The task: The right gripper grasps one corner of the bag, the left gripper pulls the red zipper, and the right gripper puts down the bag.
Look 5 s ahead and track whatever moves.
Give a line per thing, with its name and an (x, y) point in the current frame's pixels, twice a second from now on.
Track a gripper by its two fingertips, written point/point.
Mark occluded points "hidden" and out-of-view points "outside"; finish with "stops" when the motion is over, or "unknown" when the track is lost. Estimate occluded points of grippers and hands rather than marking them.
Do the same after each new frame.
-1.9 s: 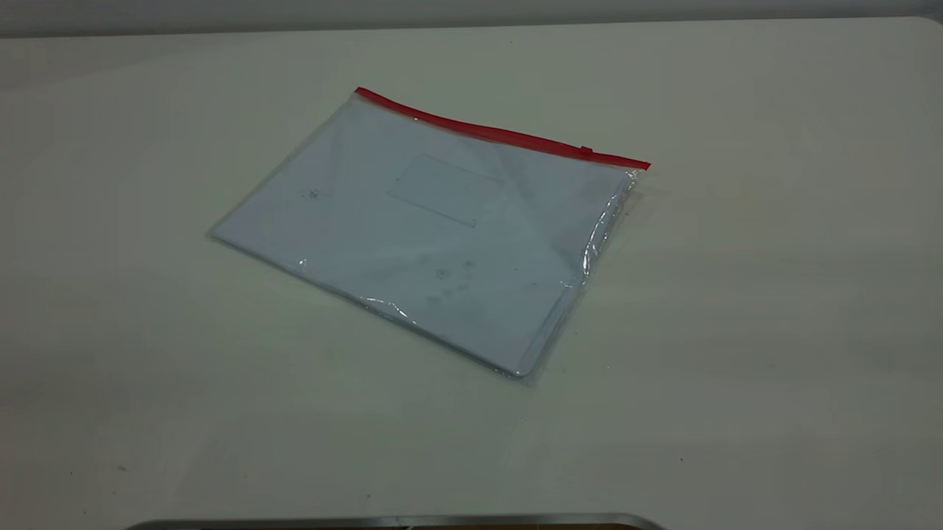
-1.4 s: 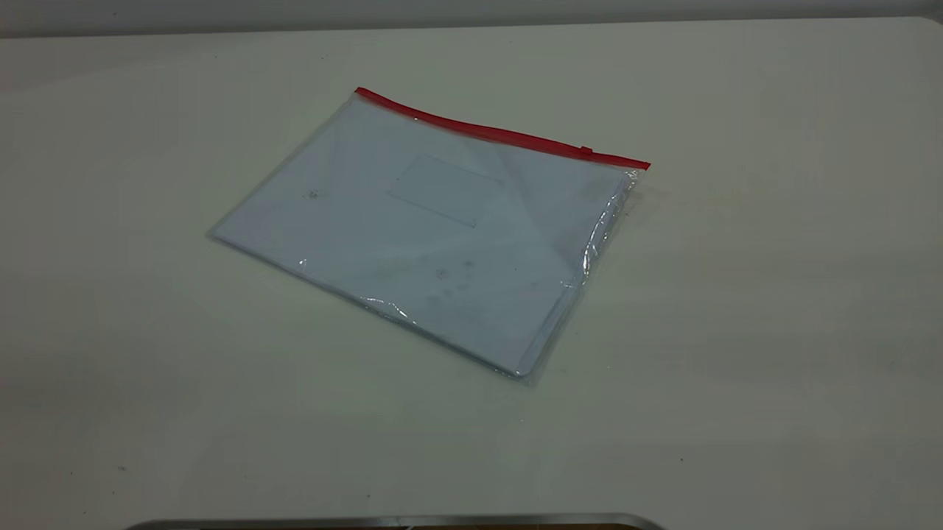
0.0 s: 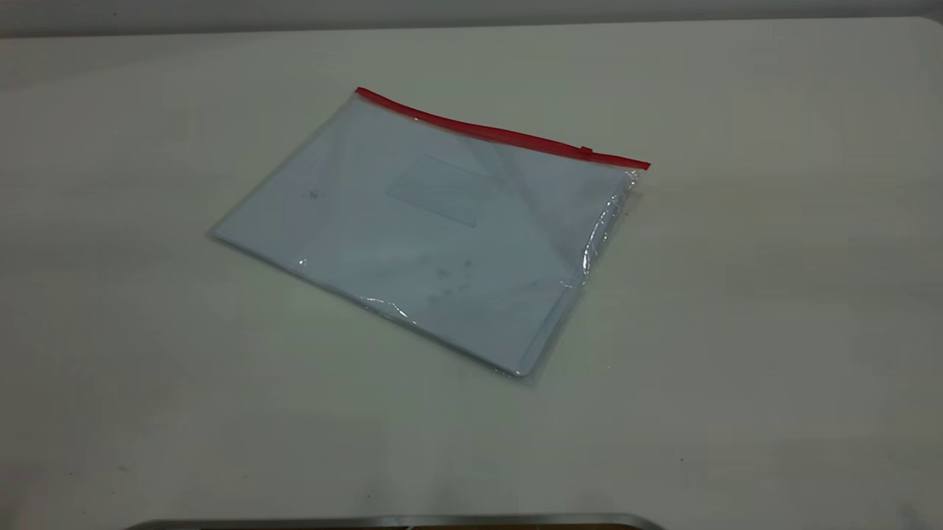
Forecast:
clear plastic bag with red zipper: (438, 224) (438, 224) (438, 224) (437, 223) (436, 222) (430, 226) (424, 291) (435, 282) (427, 240) stops
robot's left gripper: outside outside outside outside outside outside outside outside (404, 10)/(430, 12) (500, 76)/(518, 75) (516, 77)/(527, 77)
robot's right gripper: outside (917, 74)/outside (720, 128)/(764, 148) (646, 172)/(678, 191) (565, 184)/(598, 197) (568, 184)/(569, 185) (559, 253)/(561, 254) (562, 126)/(563, 126) (529, 126)/(531, 125) stops

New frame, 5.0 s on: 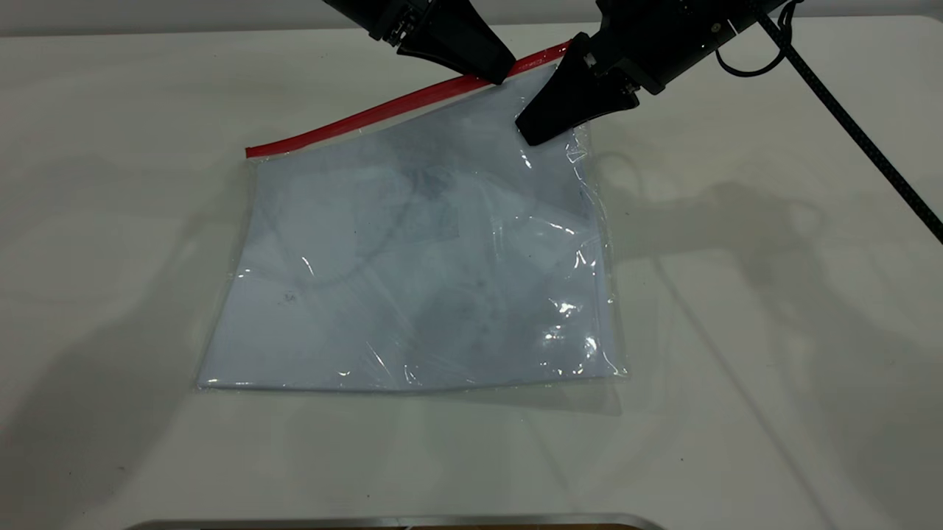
clear plastic bag with red zipper: (426, 240) (426, 240) (432, 236) (449, 227) (476, 218) (475, 204) (498, 180) (507, 175) (523, 172) (520, 202) (517, 232)
robot's left gripper: (516, 77)/(527, 77) (519, 80)/(526, 80) (530, 83)/(532, 84) (525, 65)/(527, 65) (478, 82)/(480, 83) (414, 101)/(416, 103) (343, 149)/(344, 150) (291, 174)/(293, 176) (303, 163)/(307, 166) (321, 9)/(343, 12) outside
robot's right gripper: (529, 126)/(531, 125) (529, 126)/(531, 125) (530, 126)/(532, 126) (555, 86)/(556, 87) (552, 62)/(553, 62) (546, 38)/(548, 39) (570, 5)/(572, 6) (579, 2)/(581, 3) (593, 17)/(595, 17) (619, 129)/(628, 130) (706, 135)/(740, 124)

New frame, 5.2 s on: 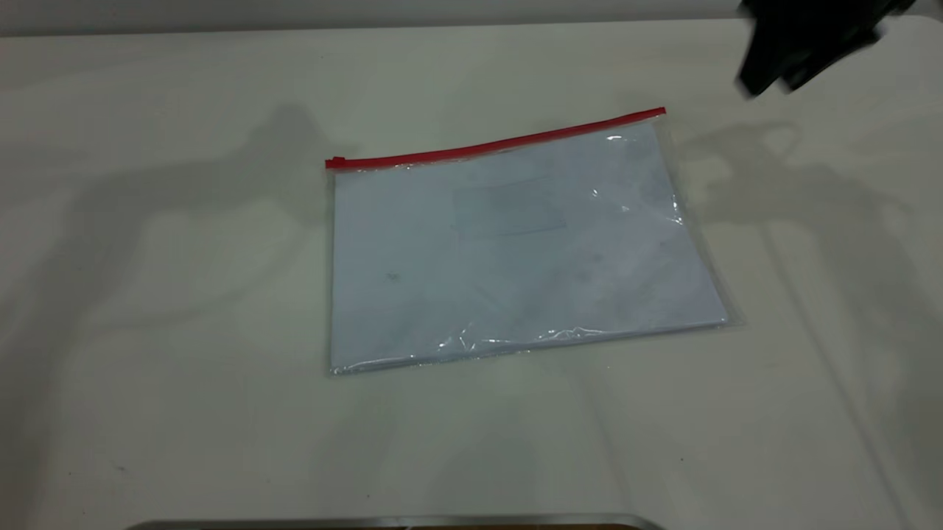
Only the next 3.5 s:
robot's right gripper: (747, 78)/(784, 73) outside outside outside outside outside outside outside

